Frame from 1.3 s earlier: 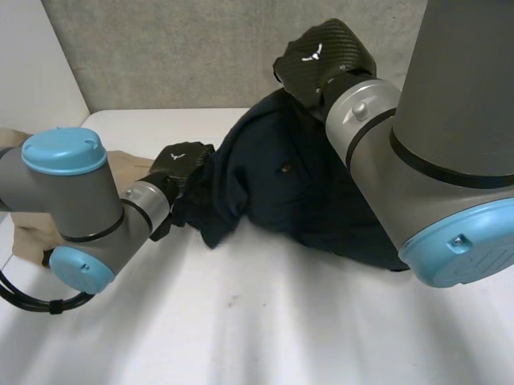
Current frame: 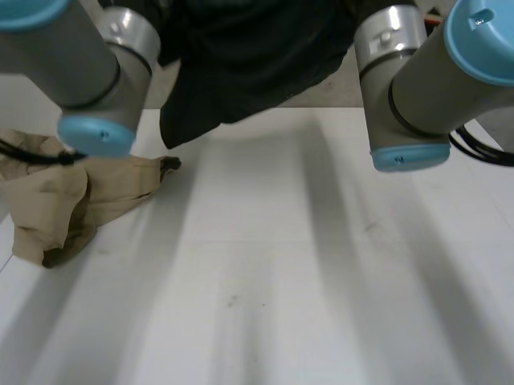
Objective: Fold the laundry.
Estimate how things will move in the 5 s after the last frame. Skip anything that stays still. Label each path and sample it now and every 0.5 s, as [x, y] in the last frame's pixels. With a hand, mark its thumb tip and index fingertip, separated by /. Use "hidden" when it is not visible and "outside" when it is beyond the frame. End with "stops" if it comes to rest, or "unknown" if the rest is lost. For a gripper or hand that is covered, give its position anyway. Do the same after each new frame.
dark navy shorts: [253, 44] [259, 126] [265, 209] [265, 209] [265, 209] [266, 209] [269, 209] [272, 209] [272, 237] [275, 248] [291, 154]
left robot hand: outside outside [173, 281]/[181, 226] [179, 275]/[183, 225] [185, 269]/[186, 224] [191, 262]/[190, 222] [200, 251]/[201, 219] [209, 239]/[211, 216] [204, 251]/[206, 231] [197, 265]/[198, 246] outside
right robot hand: outside outside [358, 246]/[349, 223] [358, 246]/[349, 222] [359, 246]/[350, 222] [359, 246]/[350, 222] [357, 248]/[348, 223] [355, 250]/[346, 225] [373, 261]/[362, 239] [390, 273]/[377, 252] outside

